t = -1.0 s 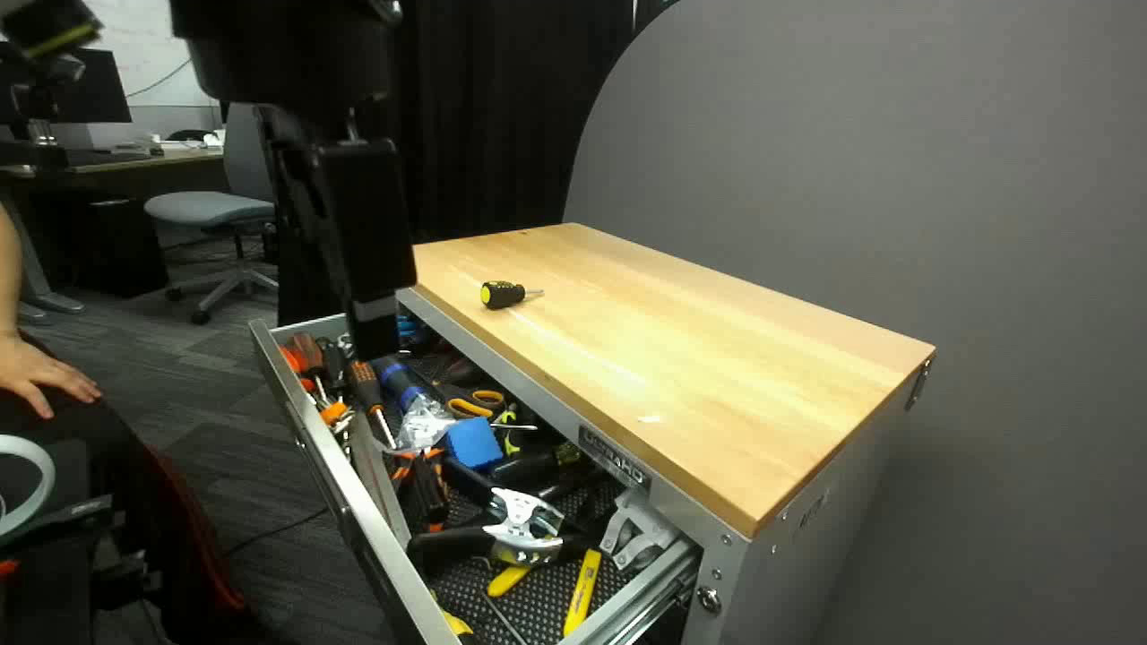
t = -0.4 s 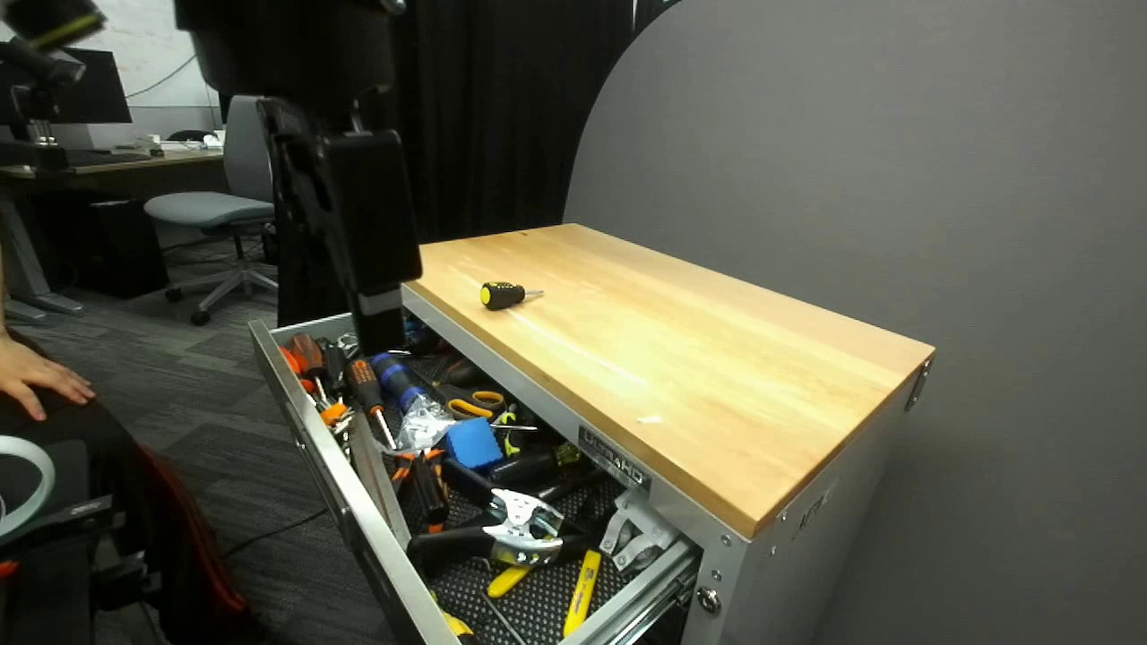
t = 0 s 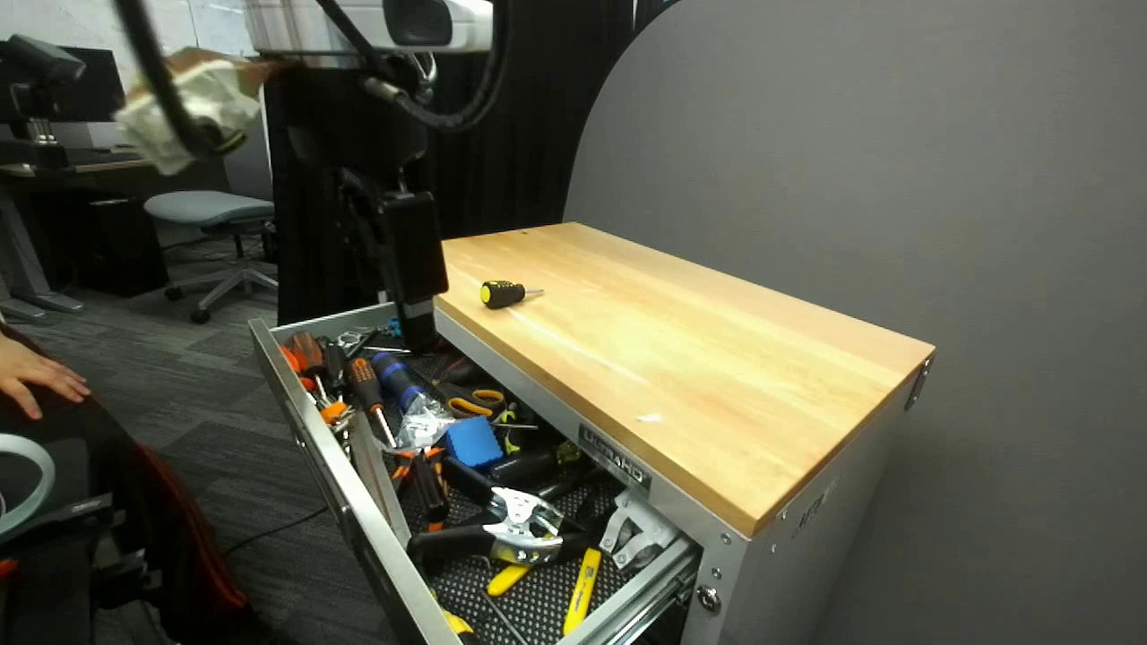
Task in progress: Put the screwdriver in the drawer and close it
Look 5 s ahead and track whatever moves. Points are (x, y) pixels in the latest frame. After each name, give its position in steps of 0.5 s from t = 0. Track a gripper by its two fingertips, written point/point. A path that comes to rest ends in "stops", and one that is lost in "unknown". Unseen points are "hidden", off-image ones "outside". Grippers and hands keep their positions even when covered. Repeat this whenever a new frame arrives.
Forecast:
stubby black and yellow screwdriver: (507, 294) (507, 294) (508, 294) (509, 295) (510, 298) (513, 329) hidden hidden hidden hidden hidden
gripper: (421, 343)/(380, 296) (463, 308)/(423, 282) (526, 299)/(485, 281) (528, 303)/(495, 289) (514, 303)/(500, 295) (518, 334)/(503, 326) (466, 403)/(453, 391) (416, 479)/(406, 460) (375, 535)/(359, 483) (277, 620)/(285, 540) (345, 568)/(338, 502)

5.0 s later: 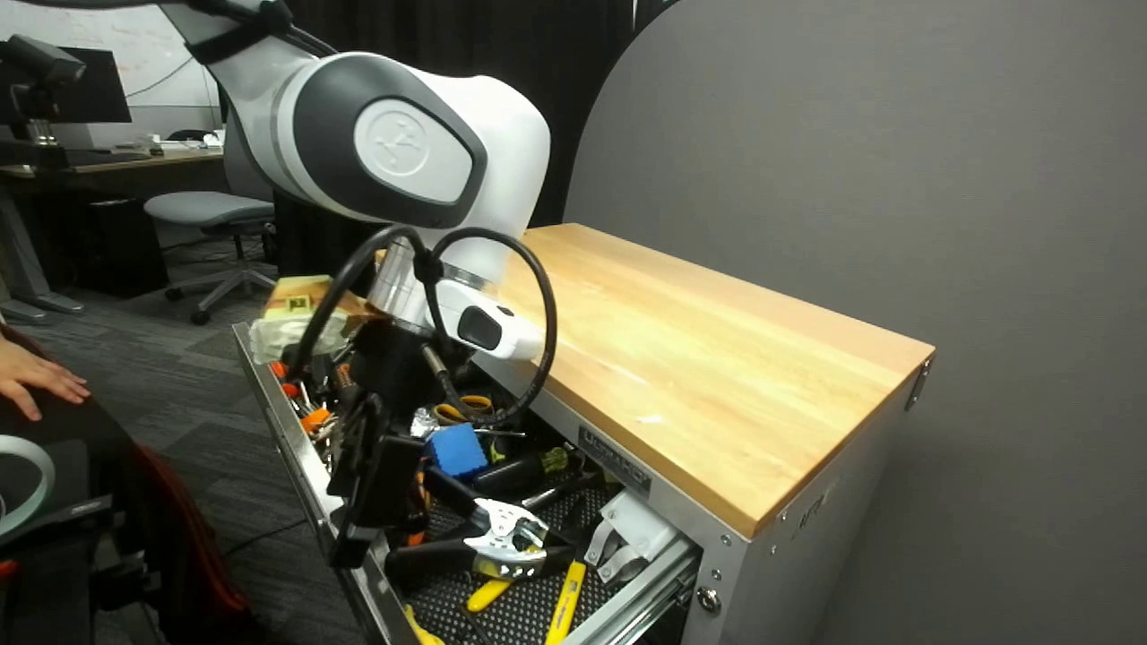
stubby black and yellow screwdriver: hidden (401, 471) (401, 464) (376, 440) (360, 430) (360, 430) (360, 430) (376, 425) (396, 419) hidden hidden
metal tool drawer: (453, 471) (453, 471) (453, 471) (449, 473) (446, 475) (446, 475) (446, 475) (465, 468) (501, 457) (551, 443) (586, 434)
gripper: (345, 568)/(338, 502) (407, 499)/(394, 452) (419, 471)/(407, 431) (362, 432)/(340, 395) (331, 412)/(305, 378) (384, 390)/(356, 360) (305, 506)/(280, 461) (303, 579)/(294, 552) (361, 519)/(361, 518) (423, 470)/(423, 469) (480, 433)/(480, 431)

